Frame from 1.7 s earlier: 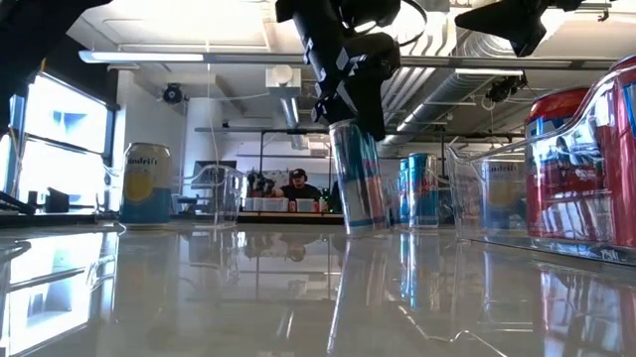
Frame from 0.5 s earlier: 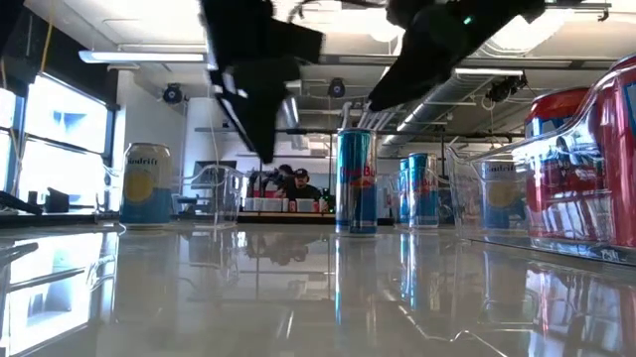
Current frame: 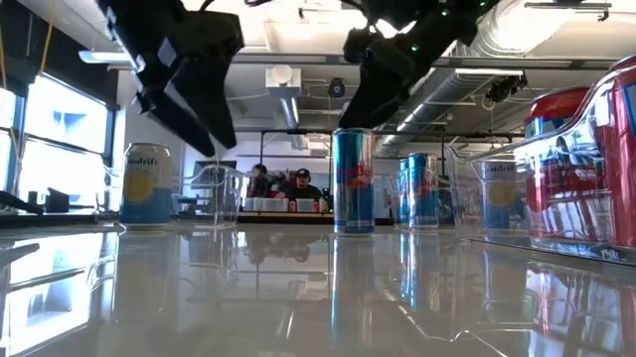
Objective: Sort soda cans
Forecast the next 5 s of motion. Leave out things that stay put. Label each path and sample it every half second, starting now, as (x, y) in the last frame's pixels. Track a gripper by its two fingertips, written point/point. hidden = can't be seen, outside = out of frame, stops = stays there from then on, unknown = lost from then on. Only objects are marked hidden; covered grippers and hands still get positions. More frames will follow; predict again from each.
blue and silver Red Bull can: (353, 181) (363, 151) (373, 120) (445, 129) (451, 155) (440, 185) (438, 188) stops
robot's left gripper: (215, 157)/(234, 150) (212, 159)/(231, 151) (216, 155)/(236, 148) (216, 148)/(236, 141) (220, 144)/(240, 135) stops
robot's right gripper: (343, 130)/(346, 140) (343, 142)/(345, 150) (362, 87)/(371, 95) (441, 98)/(456, 100) (440, 151)/(457, 155) (429, 168)/(445, 171) (422, 166)/(441, 170) (421, 166)/(439, 170) (417, 165)/(435, 170) (414, 160)/(433, 167) (417, 147)/(434, 153)

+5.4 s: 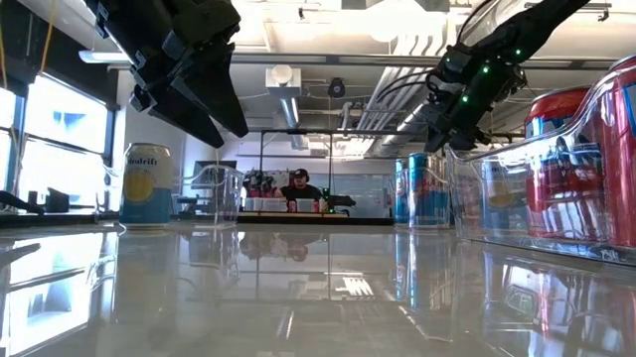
robot's right gripper: (425, 160)/(441, 165) (425, 158)/(441, 163) (421, 156)/(438, 162) (419, 158)/(436, 164) (422, 157)/(440, 162) (418, 162)/(436, 168) (421, 162)/(439, 167) (426, 162)/(444, 167) (427, 170)/(441, 173) (425, 169)/(435, 171) (429, 149)/(440, 152)

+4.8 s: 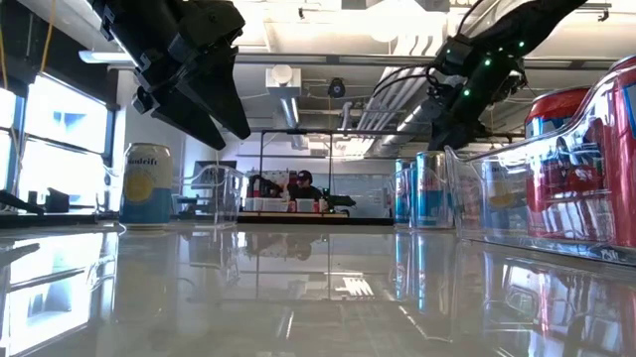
robot's right gripper: (429, 156)/(438, 158) (428, 149)/(443, 153) (428, 163)/(444, 166) (429, 168)/(443, 171) (429, 167)/(442, 168) (426, 164)/(440, 165) (422, 162)/(436, 164) (422, 154)/(439, 156) (426, 136)/(443, 144) (420, 147)/(439, 155) (416, 162)/(432, 167)

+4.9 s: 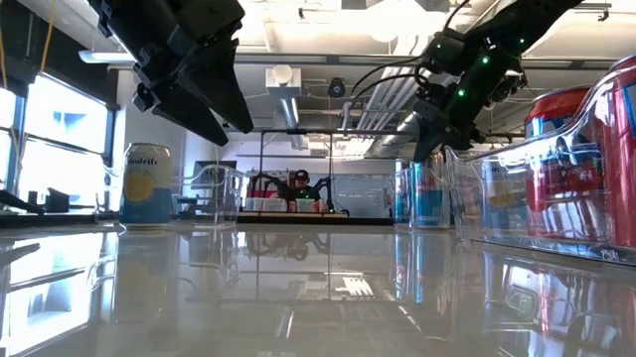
robot's left gripper: (228, 143)/(251, 131) (228, 143)/(251, 131) (228, 143)/(251, 131) (229, 123)/(248, 109) (270, 44)/(288, 21) (272, 48)/(294, 31) (276, 56)/(298, 43) (269, 81)/(291, 69) stops
robot's right gripper: (415, 162)/(433, 167) (406, 155)/(419, 159) (401, 150)/(419, 158) (411, 94)/(426, 107) outside/(498, 31) outside outside outside outside outside outside

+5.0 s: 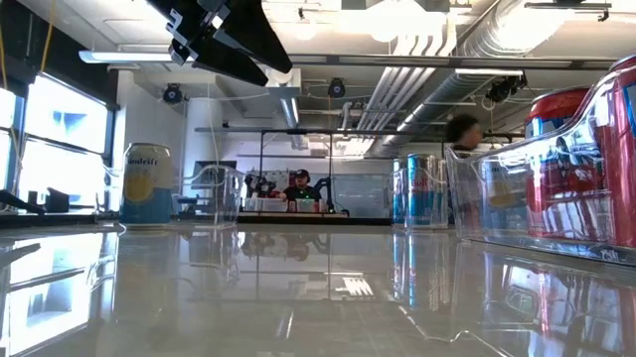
blue and silver Red Bull can: hidden hidden hidden (600, 65) (529, 77) (472, 109) (456, 149) (443, 184) (442, 190) stops
red Fanta can: (566, 165) (566, 165) (556, 164) (552, 166) stops
robot's left gripper: (269, 81)/(291, 69) (269, 81)/(291, 68) (270, 80)/(292, 67) (275, 75)/(297, 61) (276, 76)/(298, 62) (291, 74)/(313, 57) (293, 71)/(315, 54) (294, 70)/(317, 52) stops
robot's right gripper: outside outside outside (632, 34)/outside (521, 33)/(534, 48) (466, 121)/(478, 123) (451, 158)/(462, 159) (443, 160)/(454, 162) (443, 172)/(455, 174) (446, 159)/(458, 162) (468, 100)/(479, 105)

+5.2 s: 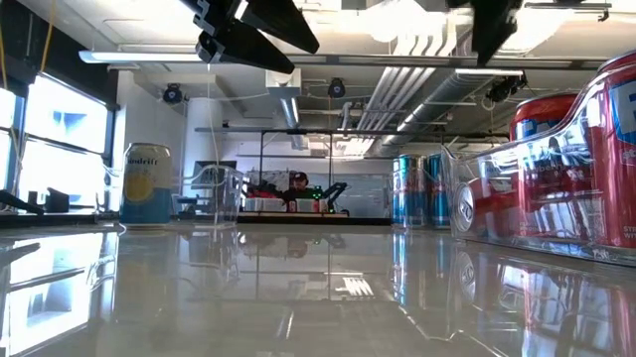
red Fanta can: (553, 168) (553, 168) (553, 168) (553, 168) (554, 167) (553, 167) (549, 165) (543, 164) (536, 168) stops
robot's right gripper: (475, 55)/(481, 66) (541, 64)/(521, 83) (555, 154)/(539, 158) (543, 177)/(515, 179) (542, 192)/(507, 191) (548, 194)/(510, 192) (554, 208)/(513, 207) (548, 217)/(509, 209) (531, 201)/(505, 197) (525, 166)/(514, 167) (536, 188)/(502, 183)

